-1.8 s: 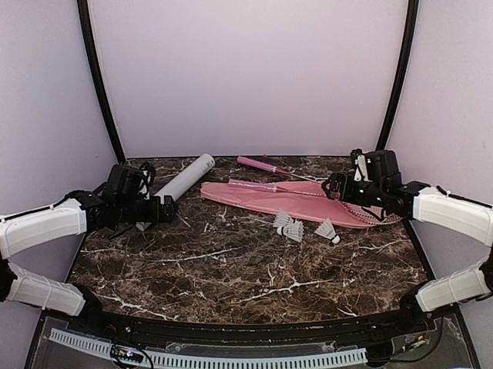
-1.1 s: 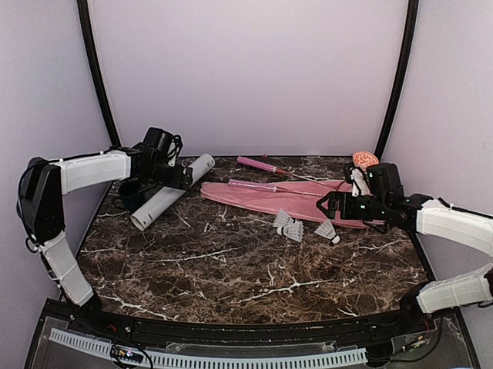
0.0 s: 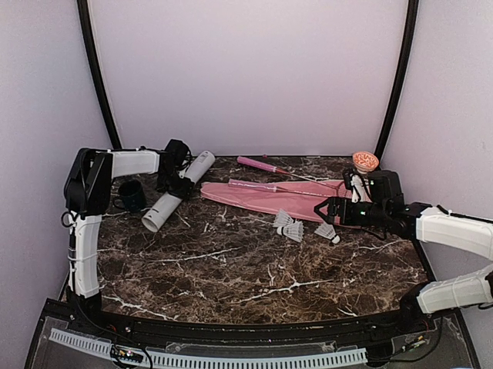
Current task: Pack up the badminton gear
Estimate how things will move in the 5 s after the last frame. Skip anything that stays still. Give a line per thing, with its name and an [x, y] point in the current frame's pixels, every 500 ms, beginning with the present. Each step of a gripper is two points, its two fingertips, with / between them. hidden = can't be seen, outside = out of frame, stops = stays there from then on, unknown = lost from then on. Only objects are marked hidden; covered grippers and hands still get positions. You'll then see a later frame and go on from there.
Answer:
white shuttlecock tube: [179, 191] [166, 175] [174, 222] [179, 247] [182, 262] [182, 261] [177, 253] [176, 259] [177, 261] stops
clear plastic lid: [209, 156] [200, 125] [238, 180] [245, 223] [248, 248] [248, 245] [241, 227] [241, 237] [242, 241] stops
robot's left gripper: [170, 192]/[189, 197] [159, 179]/[178, 183] [166, 221]/[177, 239] [175, 256]/[180, 275] [180, 249]/[188, 277] [203, 252]/[209, 272] [197, 242]/[203, 261] [193, 247]/[198, 269] [195, 250]/[199, 272] stops
robot's right gripper: [315, 209]/[337, 211] [312, 210]/[333, 212] [312, 201]/[333, 202] [312, 198]/[334, 199] [311, 199]/[332, 200] [311, 201]/[331, 203] [293, 221]/[309, 217] [249, 244]/[254, 235] [239, 251]/[241, 248] [237, 253]/[239, 250] [237, 251]/[238, 250]

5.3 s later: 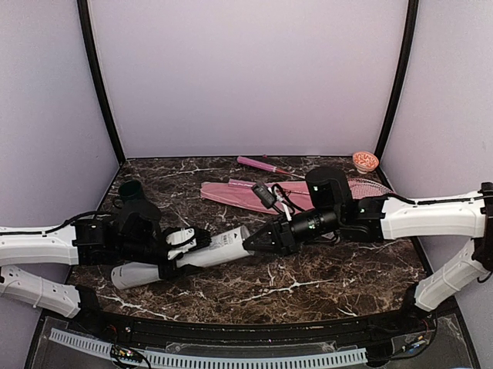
clear plastic lid: [248, 240] [257, 249] [267, 262] [266, 273] stops
white shuttlecock: hidden hidden hidden hidden [291, 231] [291, 231] [291, 231] [294, 228] [284, 220] [266, 223] [251, 241]
robot's left gripper: [198, 246]/[202, 270] [193, 245]/[198, 268] [193, 245]/[198, 267] [192, 246]/[197, 268] [193, 246]/[198, 269] [193, 247]/[198, 269] [193, 246]/[198, 268] [191, 236]/[198, 259] [195, 240]/[201, 262] [197, 246]/[200, 271] [202, 255]/[204, 281]
robot's right gripper: [245, 246]/[245, 246] [260, 242]/[260, 241] [264, 272]/[265, 271] [260, 275]/[265, 271] [284, 237]/[293, 235] [295, 230]/[305, 231] [293, 235]/[300, 235] [297, 228]/[298, 228] [296, 194]/[296, 193] [275, 235]/[275, 235] [261, 244]/[261, 244]

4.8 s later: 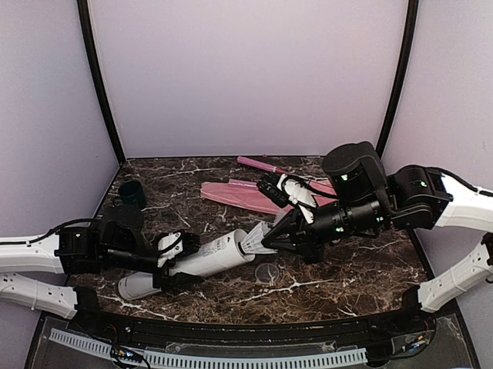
white shuttlecock: [255, 241] [244, 243] [235, 241] [233, 244] hidden [235, 247] stops
robot's right gripper: [263, 244]/[263, 243] [247, 247]/[247, 247] [241, 263]/[248, 237] [225, 277]/[235, 248] [219, 285]/[225, 257] [292, 186]/[304, 174] [319, 201]/[339, 196] [311, 209]/[328, 205] [272, 213]/[293, 207] [277, 210]/[293, 204] [285, 213]/[292, 210]

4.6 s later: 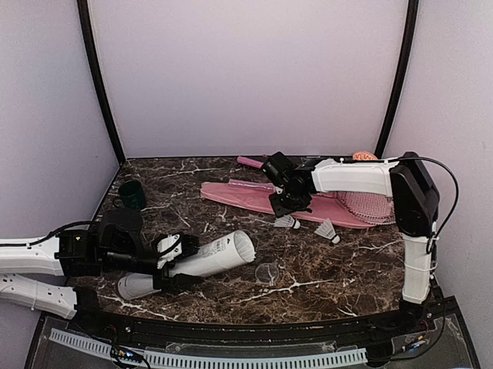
white shuttlecock tube: [187, 264] [187, 264] [187, 264] [187, 261] [187, 251] [186, 246] [187, 246] [190, 253] [189, 259] [189, 262] [193, 260]
white shuttlecock: [236, 248] [236, 248] [236, 248] [235, 242] [226, 225] [220, 218] hidden hidden hidden hidden hidden
white shuttlecock: [286, 221] [290, 217] [293, 213] [301, 156] [260, 193] [241, 207] [224, 214] [230, 226] [227, 236] hidden [234, 240]
robot's left gripper: [201, 256]/[203, 281] [201, 255]/[203, 281] [200, 255]/[203, 280] [199, 251]/[203, 276] [196, 239]/[201, 265] [194, 234]/[200, 261] [193, 234]/[199, 261] [199, 243]/[203, 270] [201, 251]/[203, 277] [201, 252]/[202, 279] [204, 250]/[206, 277]
robot's right gripper: [278, 210]/[292, 205] [287, 215]/[293, 212] [299, 201]/[300, 201] [307, 146]/[308, 146] [265, 177]/[265, 177] [243, 191]/[243, 191] [233, 199]/[242, 185] [229, 231]/[243, 207] [216, 250]/[231, 224] [216, 252]/[231, 225] [253, 223]/[266, 195]

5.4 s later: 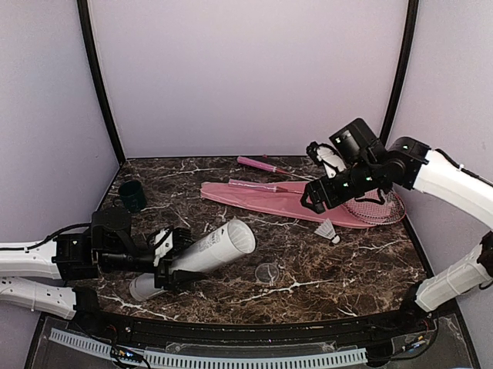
white shuttlecock tube: [193, 260] [193, 260] [193, 260] [192, 258] [190, 253] [190, 248] [192, 251] [193, 248] [193, 246] [192, 245] [195, 249]
white shuttlecock: [234, 240] [234, 240] [234, 240] [232, 235] [228, 226] [224, 216] [229, 221] [224, 216] hidden hidden hidden
white shuttlecock: [327, 231] [327, 231] [327, 231] [327, 231] hidden [306, 160] [274, 155] [254, 192] [238, 191] [221, 205] [227, 212]
robot's left gripper: [204, 250]/[206, 277] [204, 250]/[207, 277] [204, 250]/[207, 277] [204, 250]/[207, 276] [200, 243]/[205, 268] [197, 236]/[204, 260] [201, 240]/[207, 265] [200, 235]/[206, 261] [201, 234]/[207, 260] [200, 234]/[205, 260] [203, 239]/[208, 265]
robot's right gripper: [302, 202]/[326, 192] [312, 232]/[332, 219] [315, 237]/[336, 223] [317, 238]/[332, 228] [316, 215]/[328, 210] [302, 171]/[312, 168] [277, 160]/[279, 154] [252, 210]/[254, 200] [236, 205]/[240, 193] [230, 215]/[239, 191] [241, 199]/[253, 179]

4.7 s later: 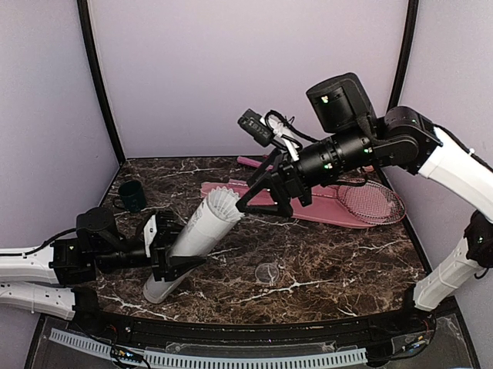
white shuttlecock tube: [193, 245] [196, 252] [196, 255] [195, 259] [197, 255] [191, 258] stops
clear plastic lid: [267, 273] [267, 273] [267, 273] [267, 273] [267, 273] [267, 273] [267, 273] [267, 273] [268, 271] [285, 225] [274, 209]
white shuttlecock: [222, 207] [232, 217] [233, 227] hidden [238, 228] [234, 232] stops
robot's left gripper: [200, 234]/[205, 260] [205, 241]/[209, 267] [206, 244]/[210, 270] [207, 249]/[209, 275] [209, 245]/[212, 271] [201, 249]/[205, 273] stops
robot's right gripper: [238, 207]/[248, 185] [235, 212]/[249, 191] [227, 234]/[241, 210] [220, 246]/[233, 220] [260, 204]/[273, 182] [289, 239]/[300, 230] [277, 266]/[286, 259] [271, 270]/[278, 265] [275, 266]/[276, 266] [292, 219]/[293, 219] [289, 185]/[289, 185]

